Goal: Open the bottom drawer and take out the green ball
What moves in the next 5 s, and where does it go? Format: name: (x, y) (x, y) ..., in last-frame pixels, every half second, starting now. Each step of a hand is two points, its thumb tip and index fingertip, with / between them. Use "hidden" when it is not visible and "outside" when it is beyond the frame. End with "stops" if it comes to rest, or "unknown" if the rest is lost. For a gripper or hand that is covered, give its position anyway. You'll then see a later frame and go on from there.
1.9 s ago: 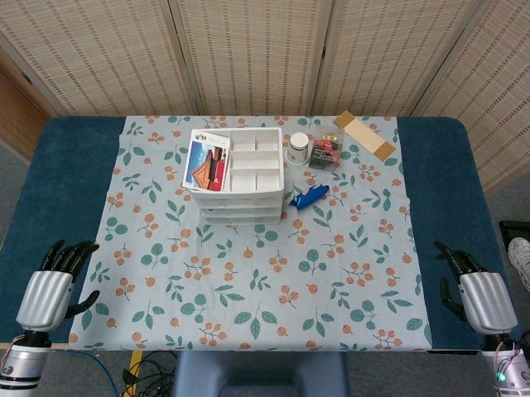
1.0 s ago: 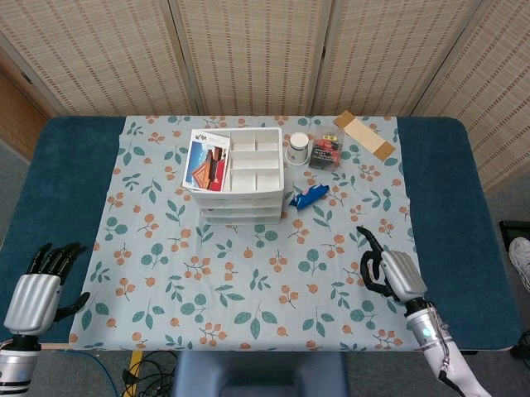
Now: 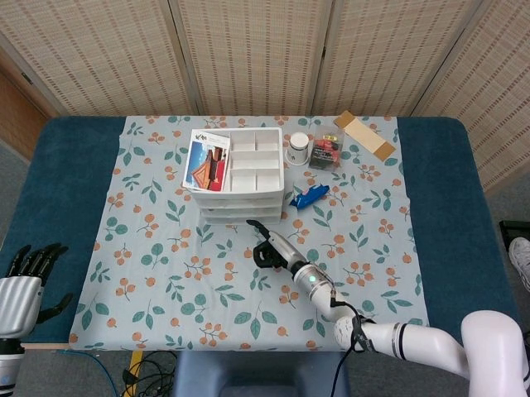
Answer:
clear plastic drawer: (241, 201) (241, 201) (241, 201) (240, 201) (240, 203) (240, 207) (240, 207) (240, 207) (240, 210) (240, 221) (239, 231)
green ball: hidden hidden hidden hidden (220, 207) (220, 213) (220, 213) (220, 213) (220, 217) (218, 230) (220, 241)
right robot hand: (256, 249)/(248, 222) (244, 241)/(236, 214) (238, 239)/(231, 213) (236, 239)/(228, 215) (238, 246)/(228, 222) (245, 255)/(233, 230) (259, 246)/(245, 220) (269, 241)/(254, 216) (270, 242)/(254, 223) (271, 256)/(253, 239) (273, 264)/(253, 242)

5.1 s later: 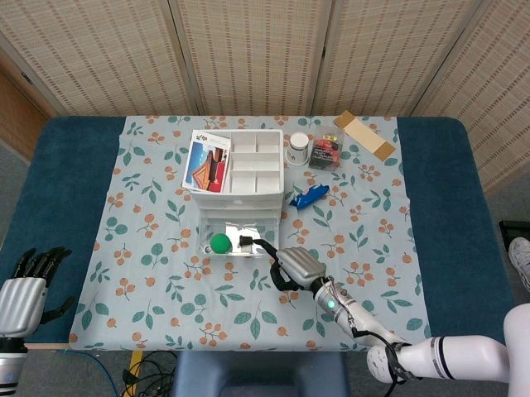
green ball: (220, 243) (219, 243) (219, 243) (219, 243) (219, 243) (219, 243) hidden hidden hidden hidden (301, 237)
left robot hand: (74, 297)/(71, 251) (72, 298)/(70, 252) (67, 299)/(63, 252) (63, 300)/(58, 253) (60, 300)/(55, 254) (60, 300)/(54, 254) (59, 300)/(53, 254) (58, 301)/(52, 254) (59, 300)/(53, 253) (64, 298)/(59, 250) (75, 294)/(71, 248)
right robot hand: (274, 265)/(253, 241) (264, 262)/(241, 233) (242, 252)/(214, 230) (228, 249)/(202, 230) (226, 248)/(201, 234) (226, 249)/(204, 238) (225, 249)/(204, 240) (225, 250)/(205, 242) (228, 249)/(208, 240) (238, 247)/(216, 234) (312, 247)/(288, 230)

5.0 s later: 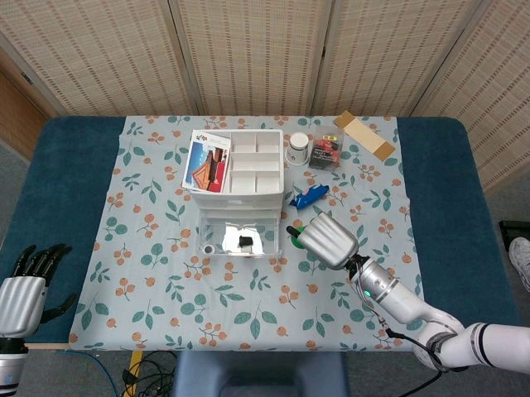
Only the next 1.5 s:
green ball: (301, 237) (314, 249) (310, 251) (309, 251)
right robot hand: (312, 247)/(288, 230) (323, 258)/(303, 236) (328, 260)/(303, 228) (357, 246)/(337, 211)

